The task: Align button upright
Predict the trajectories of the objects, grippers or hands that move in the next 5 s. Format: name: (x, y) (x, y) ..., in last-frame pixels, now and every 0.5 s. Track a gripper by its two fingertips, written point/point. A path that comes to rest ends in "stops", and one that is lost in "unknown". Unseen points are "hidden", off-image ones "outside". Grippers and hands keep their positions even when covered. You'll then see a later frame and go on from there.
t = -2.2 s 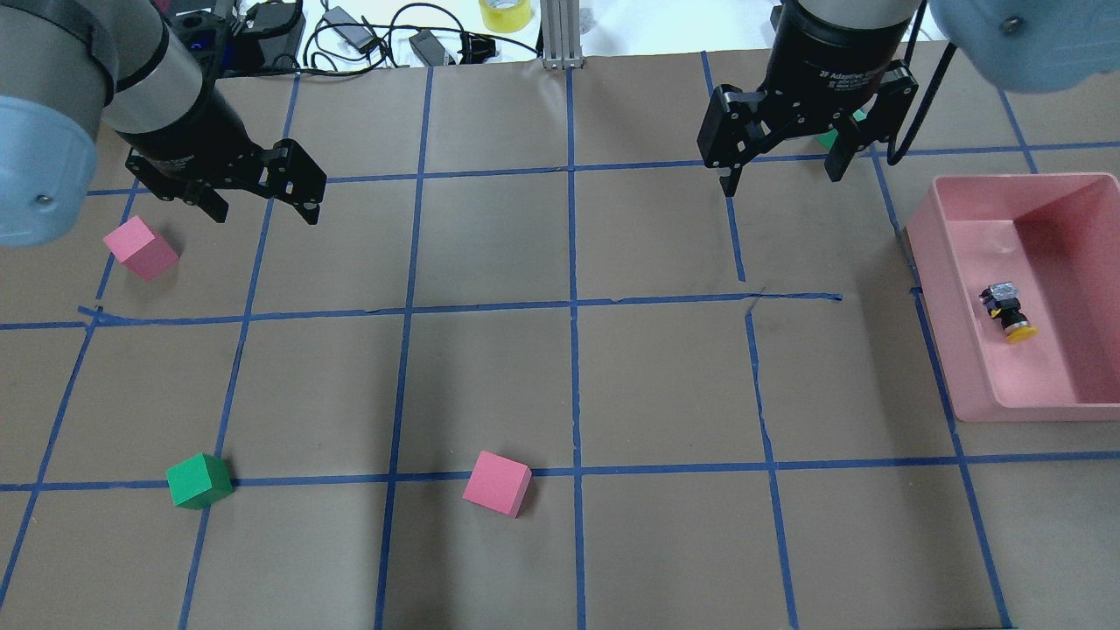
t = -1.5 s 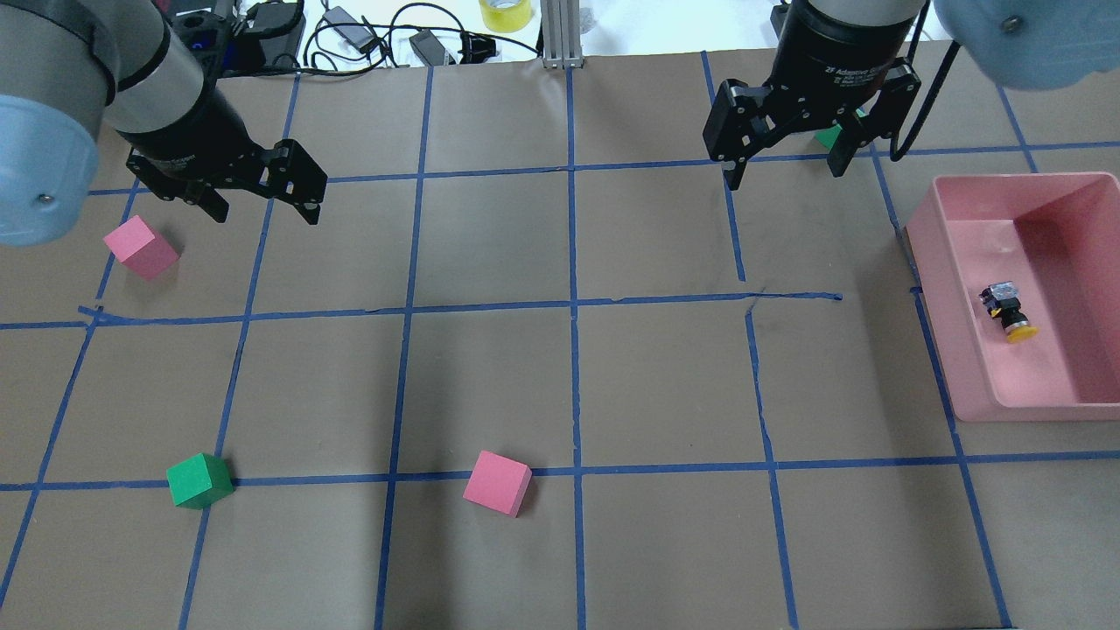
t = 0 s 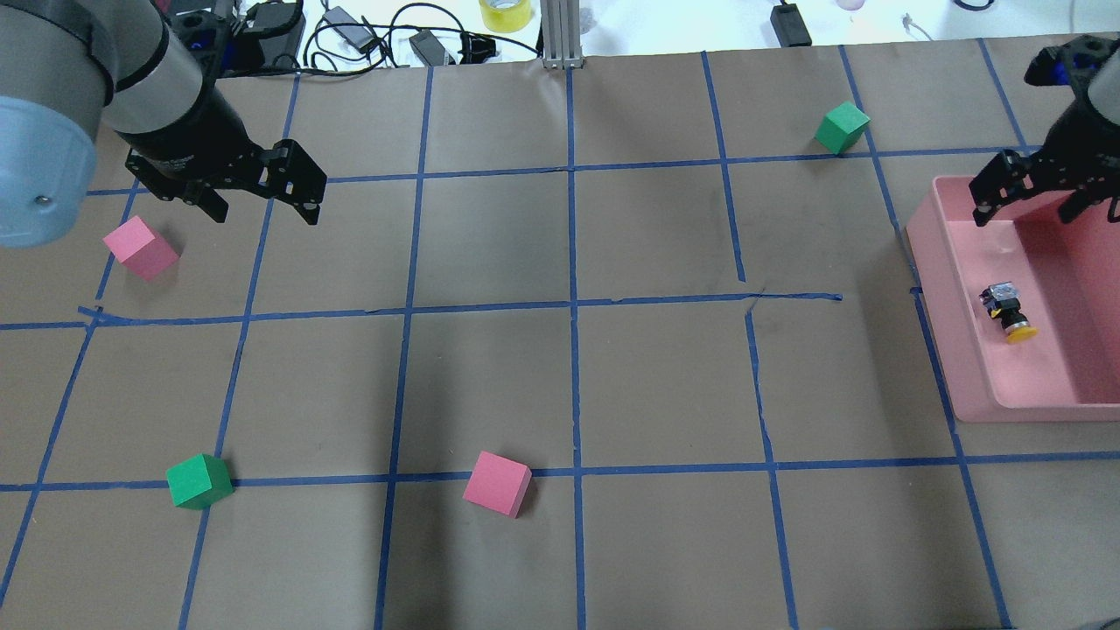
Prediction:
yellow-capped black push button: (1008, 311) (1008, 311) (1008, 311) (1008, 311) (1008, 311) (1008, 311) (1008, 311) (1008, 311) (1020, 302) (1045, 248) (961, 191)
robot's right gripper: (978, 215)/(1057, 213) (996, 270)/(1070, 269) (988, 279)/(1060, 279) (979, 284)/(1047, 280) (976, 286)/(1040, 276) (969, 292)/(1028, 278) (965, 301)/(1022, 288) (969, 302)/(1012, 292) (985, 291)/(1011, 285) (1016, 243)/(1044, 236) (931, 170)/(961, 162)

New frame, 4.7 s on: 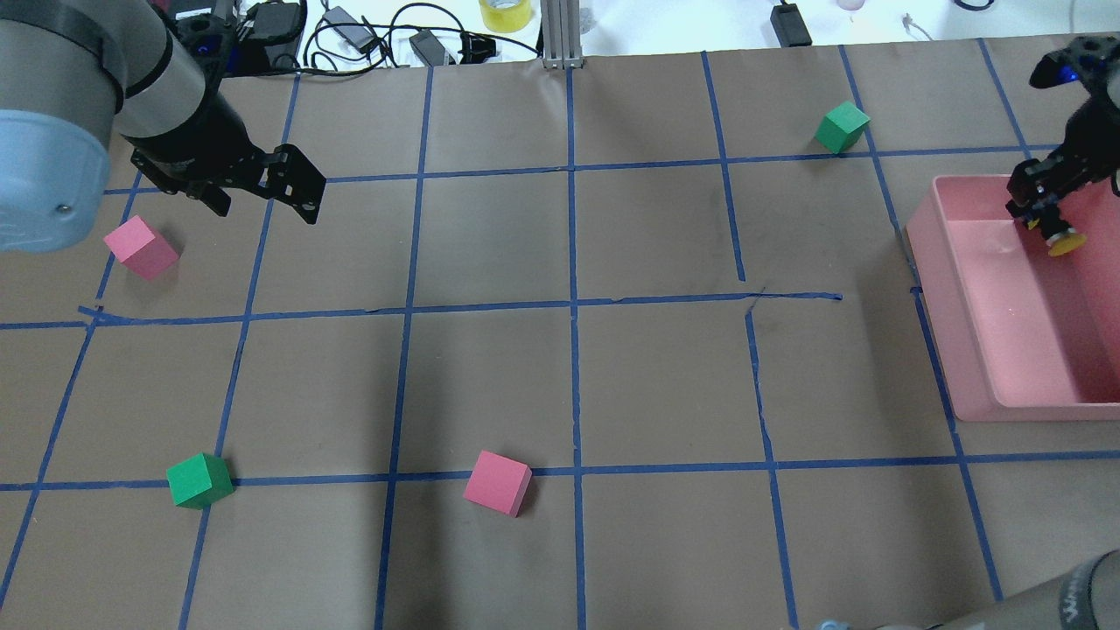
yellow-capped black push button: (1053, 227) (901, 188) (676, 214) (614, 260) (562, 302) (560, 314) stops
robot's left gripper: (230, 210)/(311, 216) (229, 211)/(311, 216) (226, 209)/(309, 214) (226, 208)/(309, 212) (226, 210)/(309, 214) (233, 210)/(315, 215) (229, 215)/(312, 220) (216, 217)/(299, 220) (240, 225)/(323, 224) (355, 237)/(429, 231) (433, 264)/(499, 251)
robot's right gripper: (1014, 213)/(1043, 205) (865, 167)/(896, 160) (643, 198)/(673, 196) (549, 248)/(577, 246) (544, 284)/(571, 283) (543, 296)/(570, 294) (541, 303)/(575, 301) (529, 270)/(585, 267) (644, 214)/(717, 208) (764, 169)/(860, 157) (781, 154)/(883, 140)

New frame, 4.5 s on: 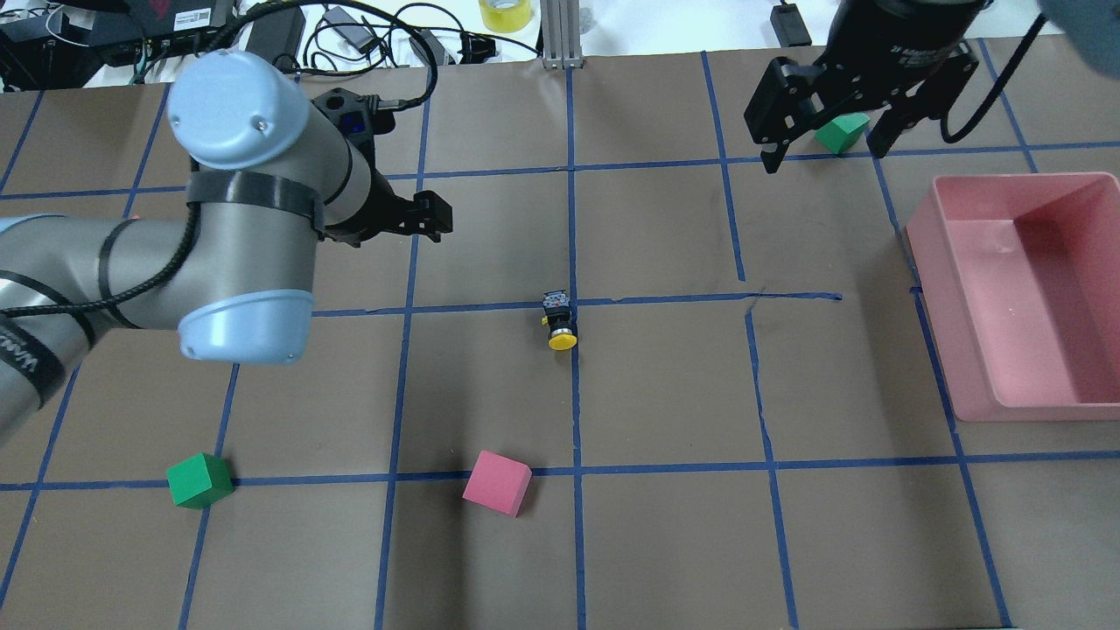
yellow-capped black push button: (560, 320) (560, 320) (560, 320) (559, 321) (554, 325) (552, 327) (554, 325) (556, 323) (565, 312) (578, 296) (581, 295)
robot's left gripper: (359, 239)/(433, 232) (435, 266)/(502, 252) (487, 293)/(547, 277) (514, 318)/(571, 300) (524, 323)/(571, 308) (532, 331)/(561, 321) (522, 341)/(578, 321) (542, 339)/(564, 331) (561, 317)/(580, 304) (581, 290)/(591, 269) (584, 305)/(589, 283)
robot's right gripper: (767, 167)/(864, 155) (781, 154)/(883, 140) (738, 159)/(836, 145) (736, 161)/(832, 146) (736, 163)/(832, 149) (735, 169)/(830, 155) stops

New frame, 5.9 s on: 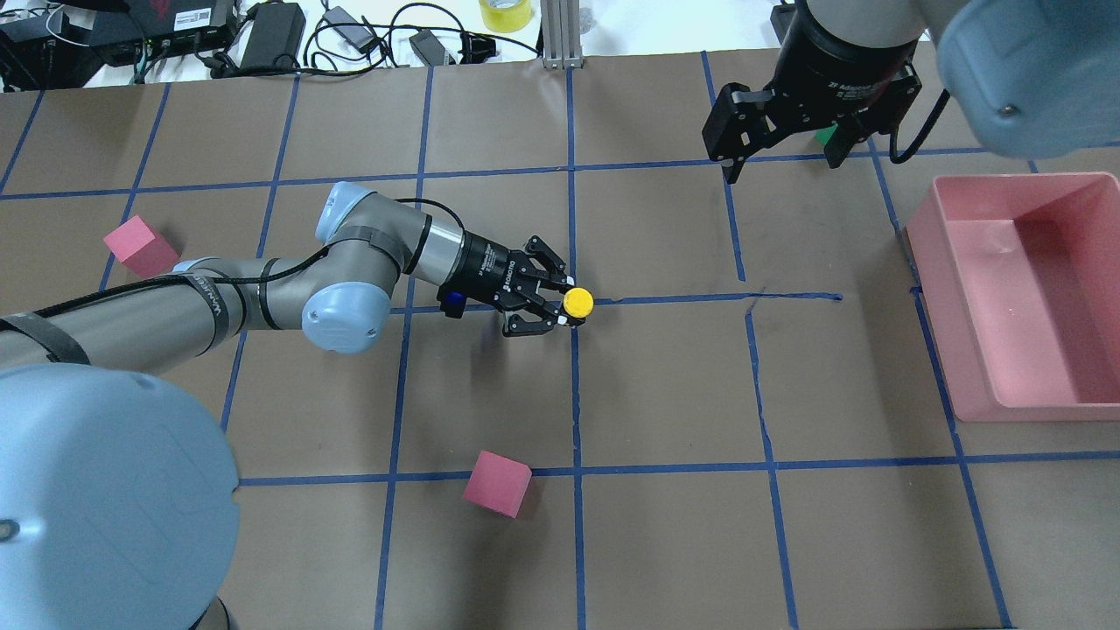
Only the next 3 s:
yellow-capped black push button: (577, 310) (576, 318) (575, 328) stops
robot's left gripper: (584, 320)/(588, 299) (583, 329)/(587, 308) (580, 340)/(586, 311) (565, 352)/(578, 296) (516, 329)/(536, 274) (397, 270)/(443, 226) (259, 193)/(332, 167)

